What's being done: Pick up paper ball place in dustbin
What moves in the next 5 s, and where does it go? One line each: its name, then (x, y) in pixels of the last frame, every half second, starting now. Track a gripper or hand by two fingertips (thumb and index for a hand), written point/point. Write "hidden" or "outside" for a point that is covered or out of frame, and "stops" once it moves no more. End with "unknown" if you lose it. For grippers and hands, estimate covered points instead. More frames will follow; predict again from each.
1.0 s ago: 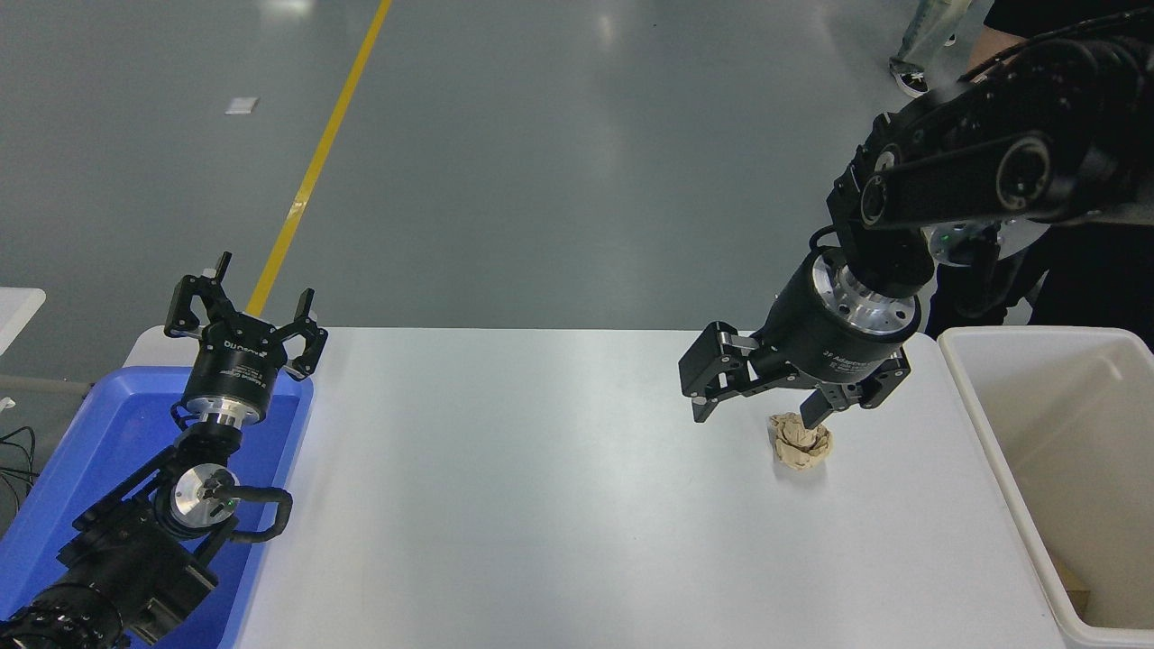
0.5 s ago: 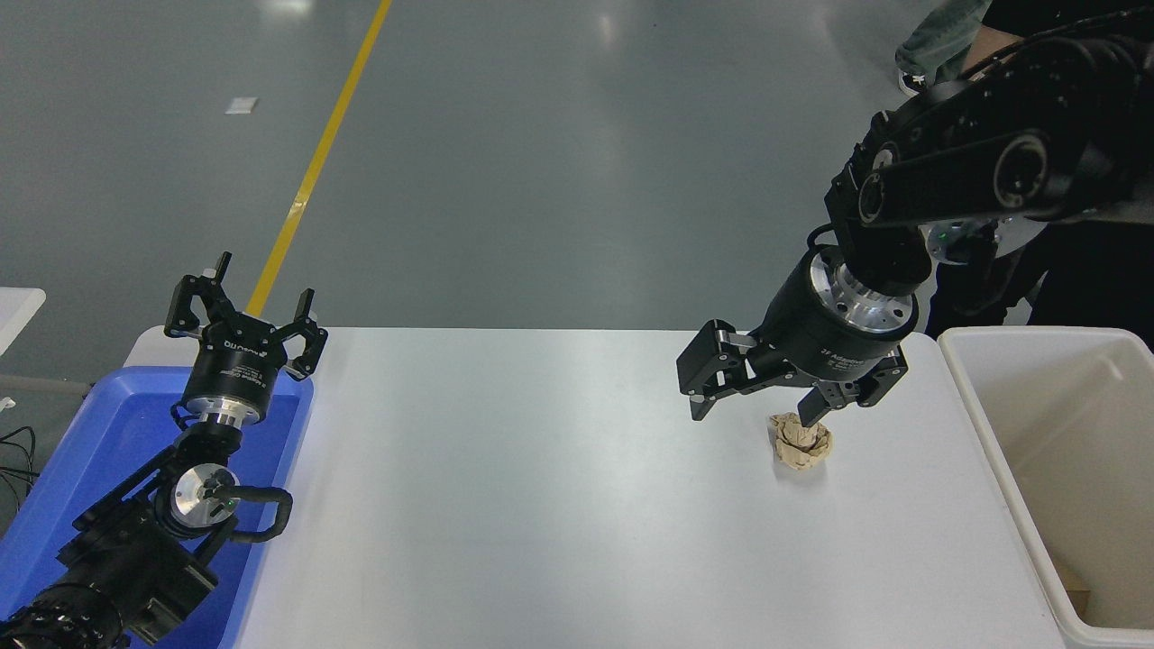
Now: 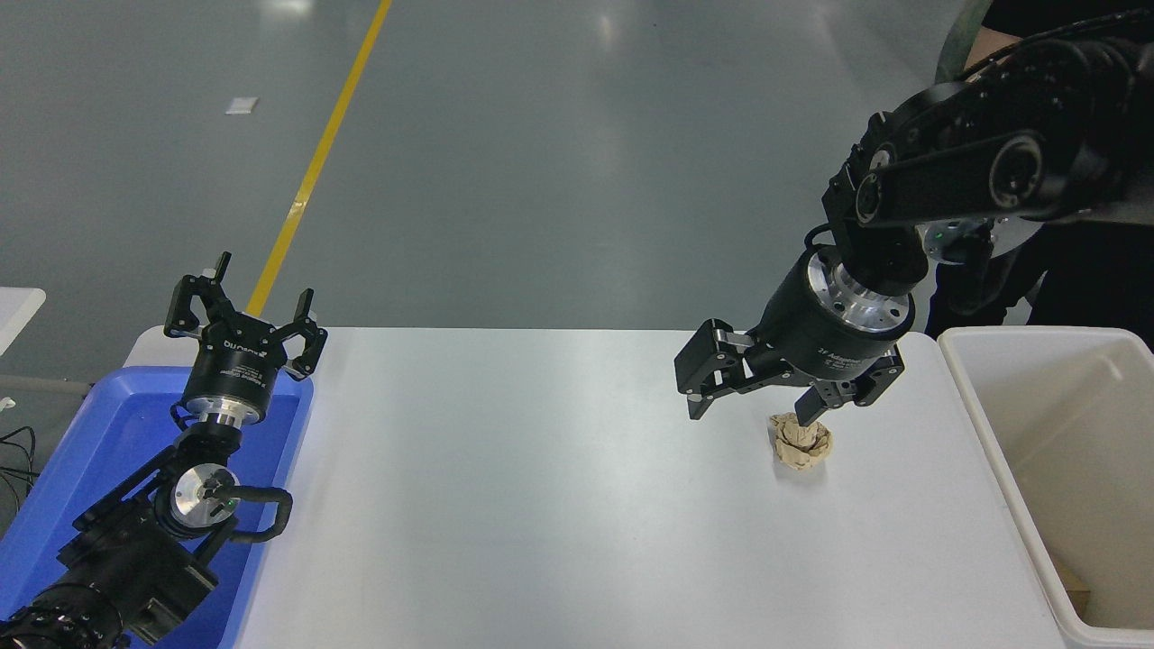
crumpled brown paper ball: (801, 442) (801, 442) (801, 442) (801, 442) (801, 442) (801, 442) (801, 442) (801, 442) (802, 442) (824, 428) (896, 356)
robot's right gripper: (700, 406)/(798, 413) (695, 378)/(789, 387) (694, 335)/(778, 347) (734, 353)/(814, 365) (773, 366)/(848, 376) (785, 391)/(856, 403) (778, 415)/(844, 433) (779, 422)/(842, 442) (795, 426)/(832, 438) (834, 421)/(834, 421) (921, 339)/(921, 339)

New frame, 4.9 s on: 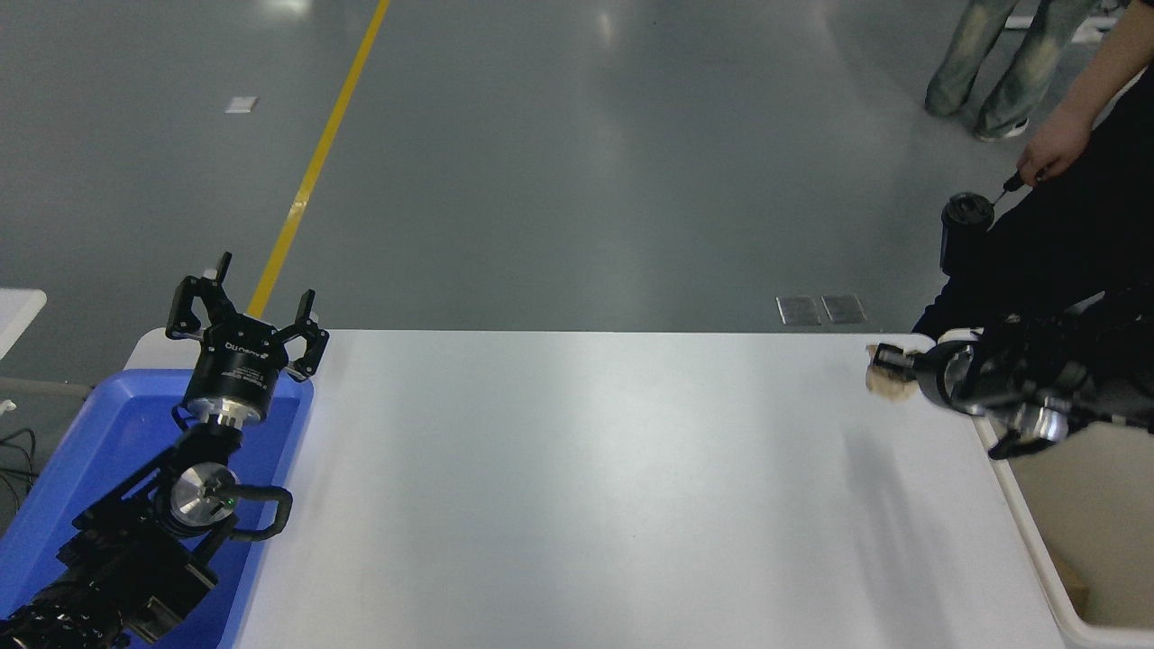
crumpled brown paper ball: (893, 373) (910, 289) (898, 258) (923, 258) (1061, 280) (1137, 333) (1151, 412) (1152, 445) hidden hidden hidden
person's hand: (1019, 171)/(1031, 184) (1017, 169)/(1031, 180) outside outside (1024, 178)/(1053, 186) stops
robot's right gripper: (908, 363)/(908, 363) (925, 272)/(925, 272) (916, 241)/(916, 241) (948, 245)/(948, 245) (1103, 263)/(1103, 263) outside outside outside outside (1062, 257)/(1129, 302) (901, 179)/(973, 210)

